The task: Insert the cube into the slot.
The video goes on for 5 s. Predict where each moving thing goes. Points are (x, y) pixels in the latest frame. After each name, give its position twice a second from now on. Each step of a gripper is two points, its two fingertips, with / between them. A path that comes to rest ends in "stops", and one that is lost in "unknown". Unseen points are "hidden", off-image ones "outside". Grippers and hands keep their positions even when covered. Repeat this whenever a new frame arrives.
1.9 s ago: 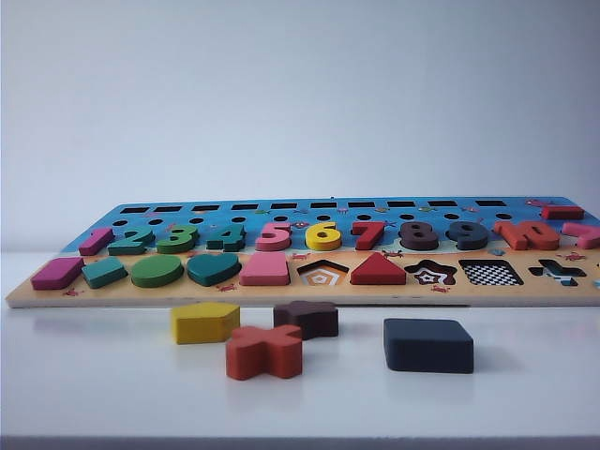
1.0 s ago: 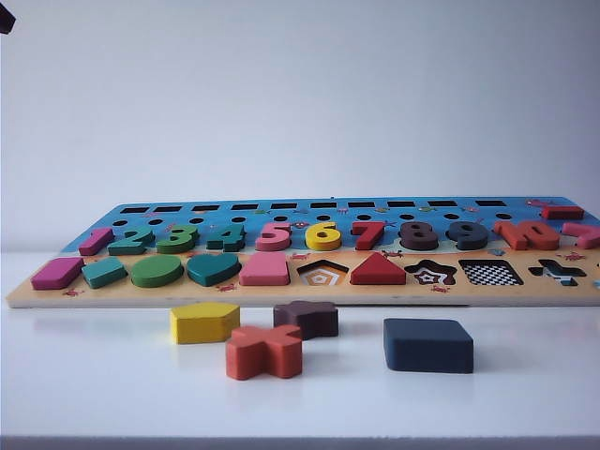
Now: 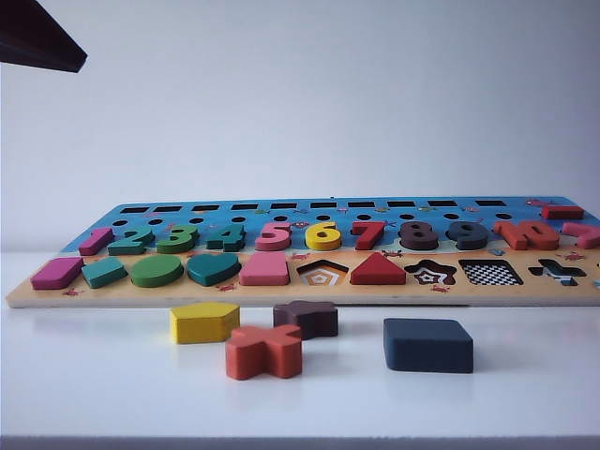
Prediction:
robot's left gripper: (86, 65)/(86, 65) (80, 85)/(80, 85) (74, 99)/(74, 99) (76, 101)/(76, 101) (76, 101)/(76, 101) (75, 101)/(75, 101) (76, 101)/(76, 101) (74, 96)/(74, 96) stops
robot's right gripper: outside outside outside outside (481, 4)/(468, 84) (449, 236)/(432, 239) (395, 276)/(393, 266) (399, 283)/(396, 272) (399, 284)/(396, 273) (401, 324)/(398, 302) (405, 355)/(402, 325)

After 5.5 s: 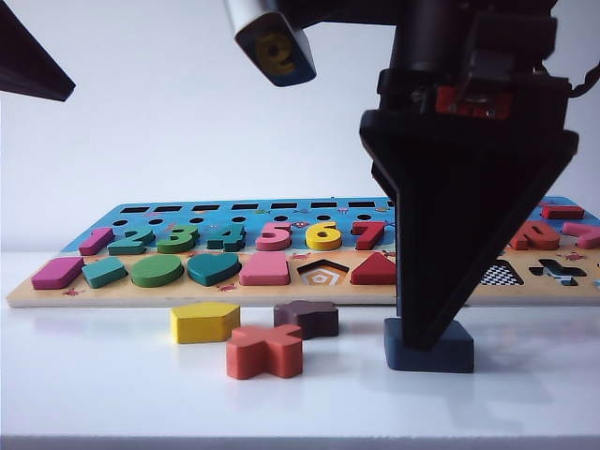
robot's right gripper: (406, 352)/(404, 324) (406, 353)/(404, 323) (408, 365)/(405, 331) (410, 364)/(407, 330) (412, 361)/(409, 330) (412, 359)/(409, 331) (412, 356)/(410, 333) (407, 336)/(416, 319) (360, 218)/(390, 223) (390, 252)/(411, 254) (377, 318)/(402, 302)

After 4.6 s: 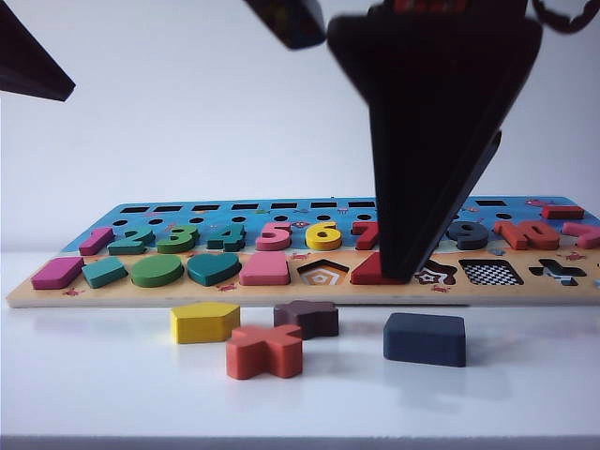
dark blue square block: (425, 339) (425, 339) (425, 339) (425, 339) (425, 338) (404, 267) (463, 179) (482, 174) (483, 206) (488, 232) (498, 240)
robot's right gripper: (386, 275)/(408, 271) (397, 337)/(416, 315) (403, 365)/(422, 335) (407, 359)/(419, 339) (410, 356)/(420, 342) (387, 283)/(404, 278) (429, 156)/(469, 163) (463, 167)/(507, 172) (458, 209)/(501, 211) (476, 252)/(521, 252) (466, 243)/(510, 245)

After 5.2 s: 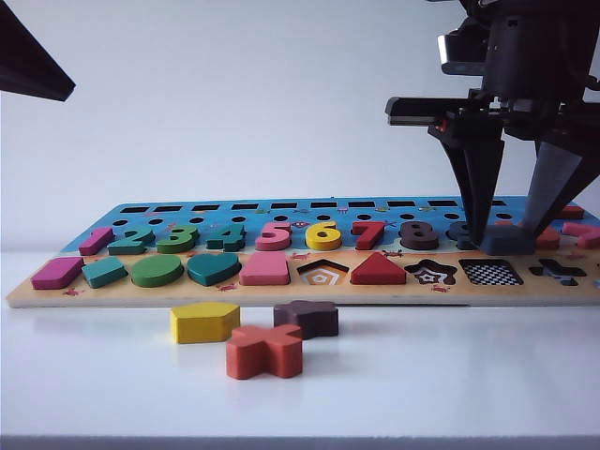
dark blue square block: (502, 239) (492, 254) (494, 262) (494, 262) (494, 262) (493, 264) (491, 266) (499, 267) stops
robot's right gripper: (474, 243)/(517, 245) (469, 262)/(513, 265) (468, 265)/(511, 269) (467, 265)/(511, 269) (466, 265)/(510, 269) (465, 265)/(509, 269) (457, 268)/(507, 273) (469, 249)/(530, 252) (467, 250)/(529, 253) (454, 217)/(517, 224) (463, 27)/(477, 33)

